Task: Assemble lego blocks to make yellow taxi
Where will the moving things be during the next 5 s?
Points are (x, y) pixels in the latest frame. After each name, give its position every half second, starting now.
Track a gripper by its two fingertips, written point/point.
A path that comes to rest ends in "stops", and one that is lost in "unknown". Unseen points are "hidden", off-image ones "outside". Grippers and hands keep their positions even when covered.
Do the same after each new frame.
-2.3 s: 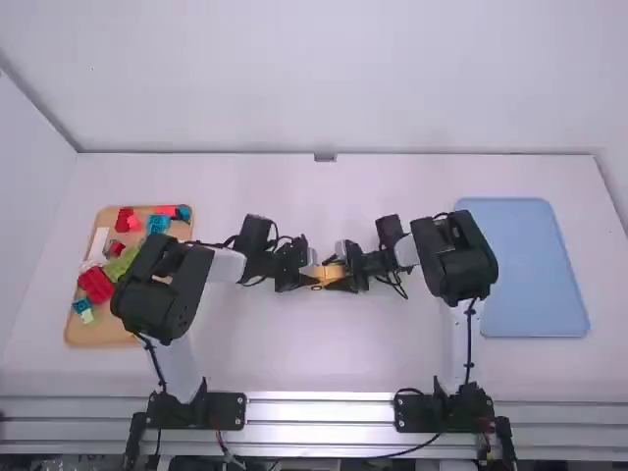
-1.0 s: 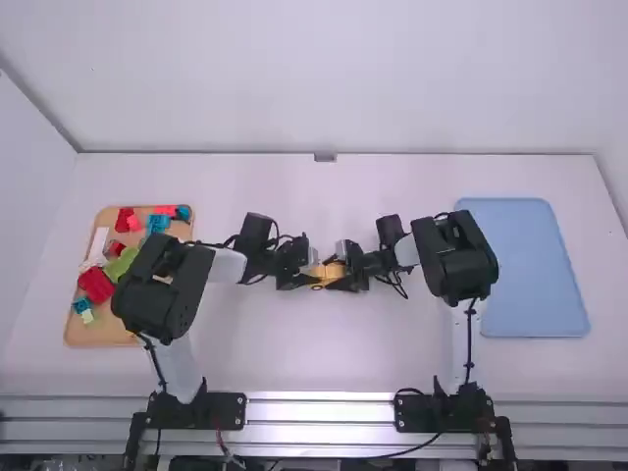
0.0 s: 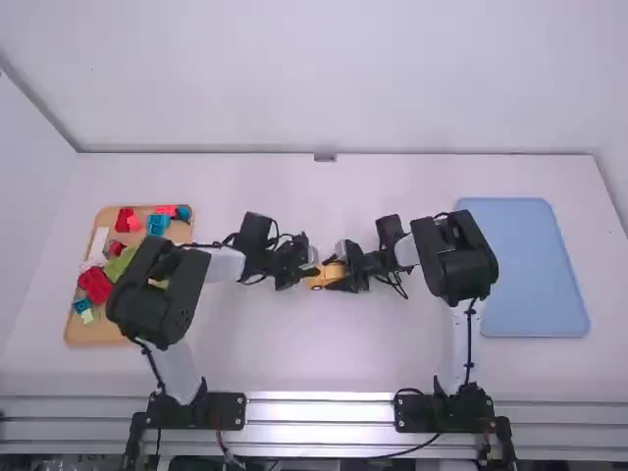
yellow toy car: (326, 276) (326, 276) (326, 276) (325, 272) (325, 267) (328, 263) stops
robot's left gripper: (320, 273)/(320, 273) (321, 275)/(321, 275) (321, 276)/(321, 276) (318, 274)/(318, 274) (298, 229)/(299, 232) (285, 211)/(303, 246) (270, 209)/(296, 238) (214, 230)/(254, 234) (141, 268)/(180, 244) (127, 311)/(157, 277) (136, 323)/(154, 285)
robot's right gripper: (325, 285)/(323, 266) (325, 286)/(323, 266) (325, 286)/(323, 266) (324, 286)/(322, 266) (324, 274)/(323, 255) (331, 283)/(331, 251) (349, 266)/(356, 231) (345, 256)/(361, 224) (341, 245)/(357, 212) stops

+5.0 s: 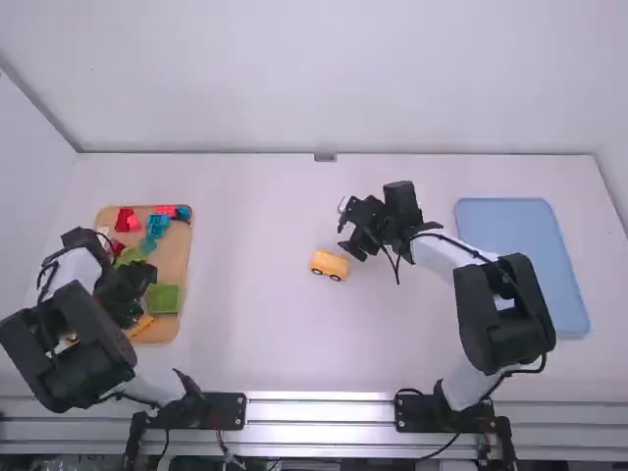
robot's left gripper: (136, 323)/(154, 285) (138, 335)/(138, 299) (135, 328)/(136, 298) (140, 329)/(141, 305) (141, 334)/(143, 310) (145, 329)/(152, 305) (143, 345)/(151, 321) (148, 344)/(153, 325) (150, 335)/(152, 321) (152, 331)/(153, 325) (150, 339)/(152, 323)

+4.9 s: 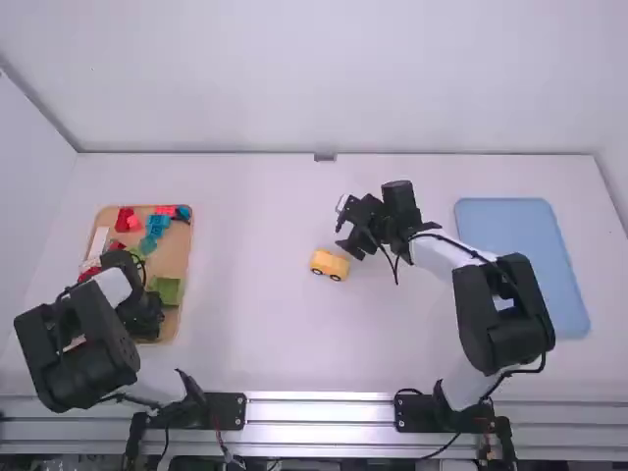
flat yellow block: hidden hidden hidden hidden hidden hidden hidden hidden hidden (285, 190) (304, 197)
robot's left gripper: (151, 339)/(153, 323) (148, 339)/(149, 329) (150, 326)/(150, 320) (152, 337)/(155, 315) (145, 336)/(147, 317) (145, 330)/(146, 323) (145, 331)/(147, 323) (130, 304)/(131, 296) (170, 222)/(176, 216) (268, 196)/(276, 196) (302, 205)/(309, 208)
robot's right gripper: (337, 241)/(353, 207) (337, 241)/(353, 207) (337, 241)/(353, 208) (337, 241)/(353, 208) (337, 241)/(353, 208) (337, 241)/(353, 208) (337, 243)/(353, 209) (336, 238)/(353, 205) (314, 208)/(335, 179) (307, 208)/(319, 181) (314, 203)/(319, 184)

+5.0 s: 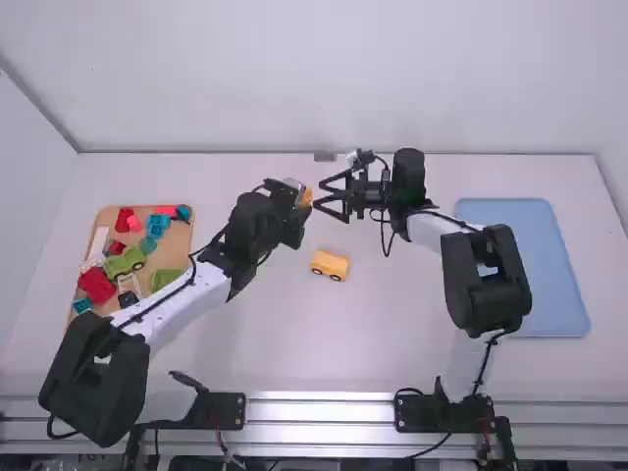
flat yellow block: (304, 197) (307, 195) (307, 193) (307, 192) (316, 192) (336, 192) (355, 215) (369, 251) hidden (377, 281) (375, 279)
robot's left gripper: (302, 205)/(309, 208) (303, 204)/(311, 207) (305, 203)/(312, 206) (305, 202)/(312, 205) (295, 198)/(321, 209) (291, 196)/(327, 212) (275, 194)/(311, 212) (242, 180)/(285, 195) (239, 194)/(280, 209) stops
robot's right gripper: (314, 203)/(319, 184) (305, 204)/(309, 190) (304, 196)/(309, 187) (299, 195)/(303, 188) (301, 192)/(304, 186) (325, 184)/(332, 181) (351, 212)/(361, 208) (352, 252)/(359, 244) (378, 276)/(381, 266) (373, 282)/(374, 272) (371, 296)/(371, 263)

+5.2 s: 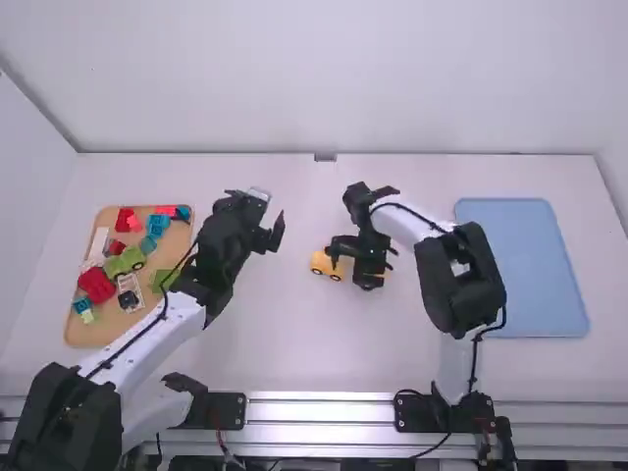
robot's left gripper: (239, 196)/(280, 212) (239, 202)/(279, 220) (245, 199)/(277, 223) (270, 204)/(286, 236) (303, 221)/(303, 261) (327, 234)/(326, 270) (329, 246)/(325, 277) (324, 253)/(325, 276) (313, 264)/(319, 292) (309, 256)/(318, 290) (309, 244)/(320, 278)
robot's right gripper: (367, 287)/(370, 254) (353, 250)/(367, 218) (353, 249)/(377, 222) (351, 224)/(377, 194) (356, 254)/(373, 221) (365, 266)/(376, 231) (364, 266)/(375, 231) (364, 264)/(375, 228) (366, 265)/(378, 229) (372, 288)/(384, 253) (377, 293)/(388, 260)

